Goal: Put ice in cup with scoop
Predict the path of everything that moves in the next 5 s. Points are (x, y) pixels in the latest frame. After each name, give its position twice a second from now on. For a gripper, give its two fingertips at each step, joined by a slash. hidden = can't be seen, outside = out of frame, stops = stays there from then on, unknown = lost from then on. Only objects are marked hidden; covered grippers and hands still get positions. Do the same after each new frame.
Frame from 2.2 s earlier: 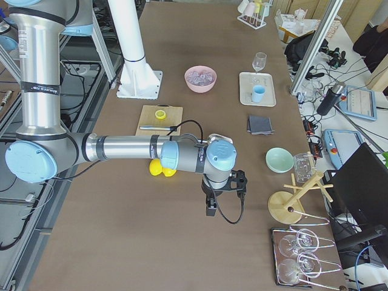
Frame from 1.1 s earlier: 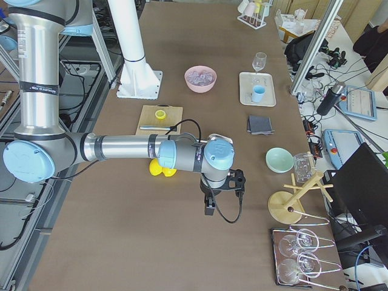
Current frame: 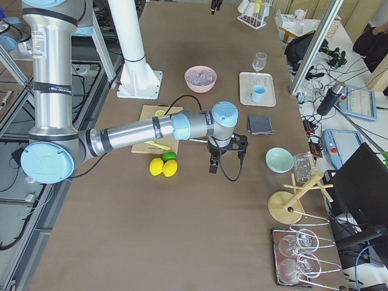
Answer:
metal scoop: (216, 142) (216, 142) (216, 142) (216, 142) (216, 142) (216, 142) (216, 141) (220, 134) (224, 127) (226, 117) (228, 106)
robot's left gripper: (216, 14)/(211, 17) (215, 31)/(206, 32) (206, 47)/(196, 45) (201, 54)/(190, 51) (201, 60)/(189, 58) (203, 67)/(191, 65) (204, 73)/(192, 70) (205, 75)/(193, 73) (207, 77)/(194, 75) stops
robot's right gripper: (215, 152)/(212, 170) (212, 135)/(210, 152) (198, 128)/(198, 142) (194, 132)/(195, 146) (196, 134)/(198, 148) (197, 138)/(198, 147) (197, 140)/(198, 146) (197, 141)/(197, 144) (205, 132)/(206, 135) (211, 120)/(213, 123) (212, 114)/(213, 117)

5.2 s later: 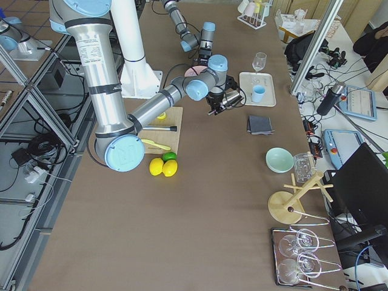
metal scoop: (229, 101) (217, 93) (213, 86) (210, 78) (207, 73) (202, 75) (202, 76) stops
robot's right gripper: (213, 112)/(216, 114) (210, 104)/(214, 105) (204, 96)/(208, 97) (207, 86)/(211, 86) (205, 80)/(209, 81) (200, 81)/(203, 82) (201, 81)/(204, 82) (199, 81)/(202, 82) stops

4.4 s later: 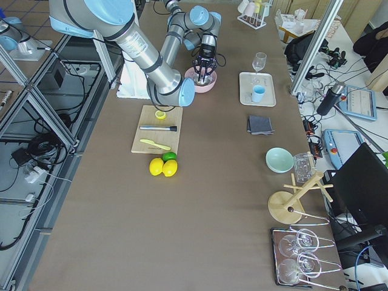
pink bowl of ice: (201, 79) (201, 79) (202, 79) (203, 79) (205, 79) (207, 79) stops

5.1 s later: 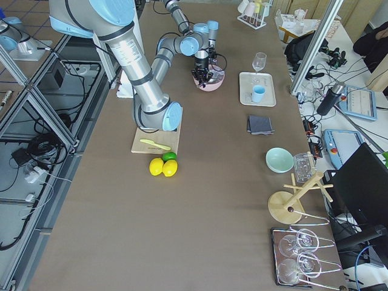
metal scoop: (210, 76) (211, 76) (212, 75) (212, 71) (212, 67) (213, 67) (221, 81) (229, 92) (237, 90) (244, 88) (246, 87)
robot's left gripper: (210, 76)/(198, 74) (210, 76)/(198, 74) (210, 76)/(198, 74) (210, 76)/(198, 74) (211, 76)/(199, 74) (214, 73)/(201, 71) (217, 60)/(205, 60) (221, 42)/(209, 43) (225, 27)/(216, 31) (226, 13)/(219, 19) (217, 2)/(213, 8)
robot's right gripper: (201, 87)/(203, 87) (202, 86)/(204, 87) (202, 85)/(205, 86) (203, 83)/(205, 84) (201, 80)/(204, 81) (204, 78)/(206, 80) (207, 91)/(210, 94) (216, 100)/(218, 103) (226, 95)/(228, 98) (231, 89)/(233, 91) (231, 87)/(233, 89)

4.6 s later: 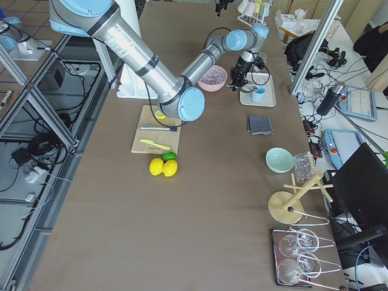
metal scoop: (246, 88) (246, 87) (247, 86) (250, 86) (253, 85) (255, 87) (247, 103) (239, 120) (233, 134) (230, 139) (227, 143)
robot's left gripper: (224, 12)/(218, 18) (216, 0)/(213, 6) outside/(211, 0) stops
robot's right gripper: (231, 89)/(233, 91) (231, 87)/(233, 89) (234, 86)/(236, 88) (239, 83)/(242, 85) (241, 82)/(243, 84) (241, 86)/(243, 89) (224, 102)/(225, 105) (216, 120)/(217, 123) (214, 135)/(214, 138) (215, 142)/(215, 145) (208, 139)/(207, 142)

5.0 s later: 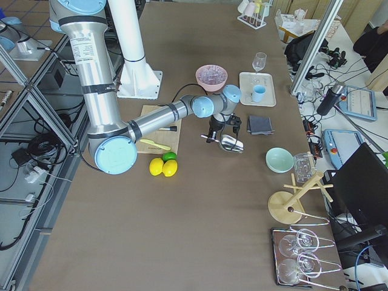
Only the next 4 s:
metal scoop: (227, 143) (222, 144) (217, 145) (215, 145) (215, 145) (215, 145) hidden hidden hidden
robot's right gripper: (208, 139)/(208, 142) (199, 140)/(199, 142) (197, 140)/(197, 145) (198, 138)/(197, 146) (205, 130)/(204, 143) (224, 131)/(227, 147) (224, 163)/(231, 182) (216, 176)/(221, 197) (216, 181)/(221, 201)

